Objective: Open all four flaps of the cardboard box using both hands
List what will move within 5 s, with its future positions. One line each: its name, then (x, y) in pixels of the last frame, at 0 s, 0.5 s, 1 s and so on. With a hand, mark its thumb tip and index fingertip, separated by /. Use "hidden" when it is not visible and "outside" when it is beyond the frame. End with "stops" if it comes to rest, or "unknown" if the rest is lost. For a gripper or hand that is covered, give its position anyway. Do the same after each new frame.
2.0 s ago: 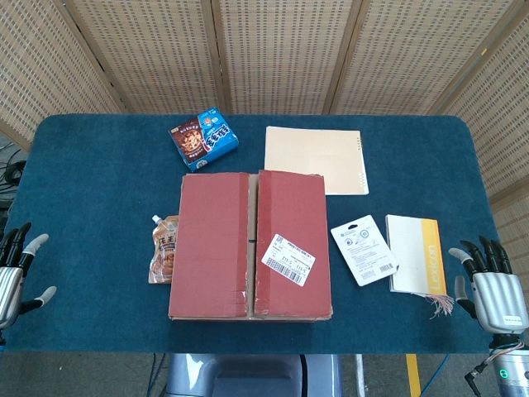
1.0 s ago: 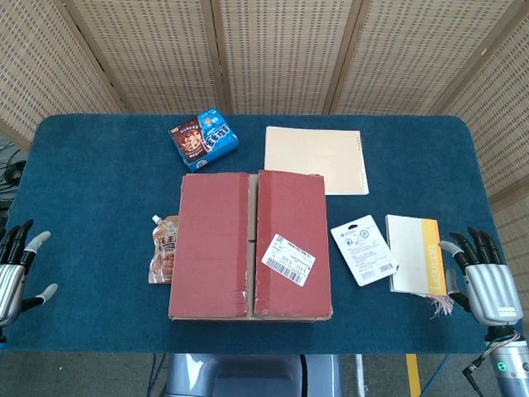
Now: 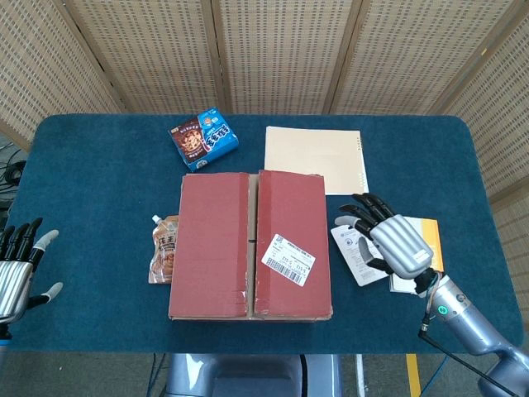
left robot hand: (61, 285)/(57, 232) (64, 285)/(60, 233) (64, 287)/(60, 234) (64, 288)/(59, 236) (62, 288)/(57, 236) (64, 288)/(59, 236) (65, 286)/(60, 234) (69, 285)/(64, 232) (69, 285)/(65, 232) (73, 282)/(71, 230) (96, 275)/(106, 227)
right robot hand: (362, 238)/(336, 221) (322, 245)/(291, 232) (274, 257)/(246, 247) (264, 260)/(236, 251) (269, 260)/(242, 251) (277, 255)/(250, 246) (292, 247)/(264, 233) (320, 230)/(290, 213) (361, 210)/(329, 191) (404, 198)/(373, 174) (427, 203)/(399, 179)

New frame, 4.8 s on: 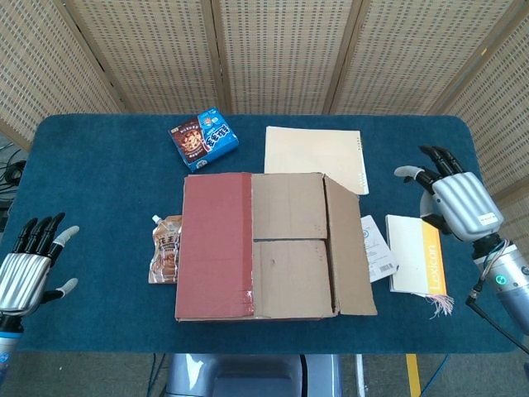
left robot hand: (76, 280)/(78, 228) (125, 268)/(147, 226) (171, 263)/(209, 231) (216, 271)/(250, 242) (251, 262)/(274, 249) (256, 257)/(281, 251) (253, 256)/(270, 253) (245, 252)/(257, 251) (230, 239)/(242, 238) (189, 238)/(205, 235) (147, 238)/(166, 234)
right robot hand: (425, 195)/(395, 172) (431, 215)/(404, 189) (436, 234)/(413, 205) (443, 247)/(423, 216) (452, 249)/(432, 218) (456, 250)/(438, 220) (460, 250)/(442, 220) (461, 249)/(443, 219) (457, 246)/(439, 216) (452, 243)/(433, 213) (447, 241)/(428, 211)

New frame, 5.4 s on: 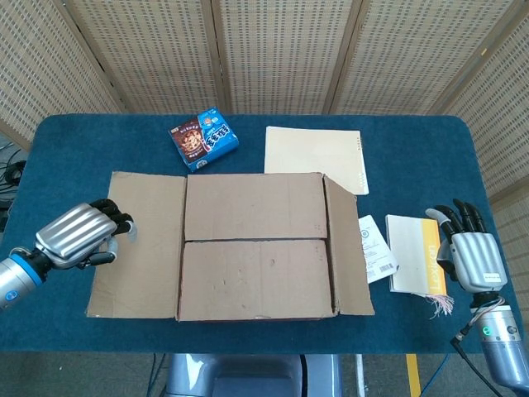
left robot hand: (113, 241)/(132, 238) (143, 245)/(156, 212) (175, 248)/(186, 194) (191, 246)/(211, 195) (201, 245)/(221, 193) (206, 240)/(226, 187) (207, 221)/(223, 162) (206, 181)/(213, 120) (209, 151)/(218, 89) (212, 144)/(221, 85) (213, 158)/(221, 111)
right robot hand: (446, 241)/(427, 212) (447, 242)/(428, 213) (453, 243)/(434, 214) (456, 245)/(437, 215) (461, 246)/(444, 214) (465, 247)/(447, 215) (468, 247)/(450, 215) (468, 247)/(450, 215) (472, 248)/(455, 216) (477, 248)/(459, 217) (479, 249)/(460, 217)

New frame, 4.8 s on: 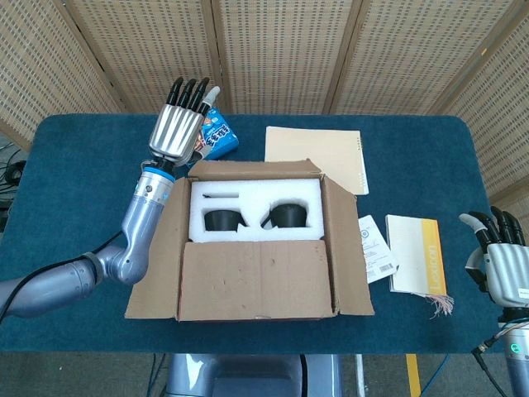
left robot hand: (210, 147)/(218, 88) (213, 178)/(214, 149) (205, 208)/(198, 195) (200, 232)/(197, 226) (206, 244)/(203, 236) (212, 247)/(207, 236) (223, 257)/(216, 241) (222, 255)/(217, 241) (219, 253)/(222, 245) (213, 260)/(227, 261) (198, 290)/(224, 308)
right robot hand: (479, 249)/(460, 217) (477, 249)/(458, 217) (476, 250)/(456, 219) (477, 252)/(458, 220) (480, 252)/(461, 221) (483, 253)/(464, 221) (490, 255)/(471, 222) (493, 254)/(474, 221) (489, 253)/(470, 220) (486, 252)/(467, 219) (487, 247)/(468, 214)

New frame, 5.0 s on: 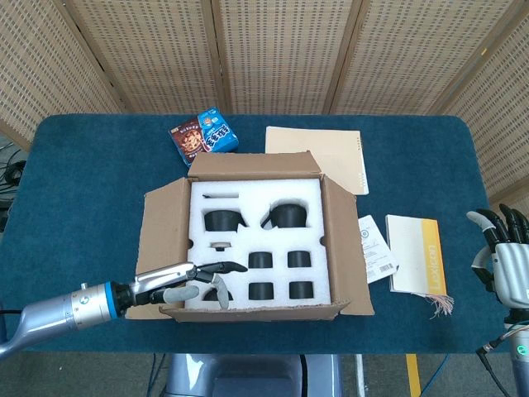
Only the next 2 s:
left robot hand: (198, 290)/(224, 308) (182, 319)/(211, 338) (179, 349)/(204, 364) (172, 324)/(197, 325) (137, 281)/(143, 257)
right robot hand: (487, 247)/(468, 214) (485, 247)/(466, 214) (484, 247)/(465, 215) (479, 249)/(460, 218) (473, 251)/(454, 221)

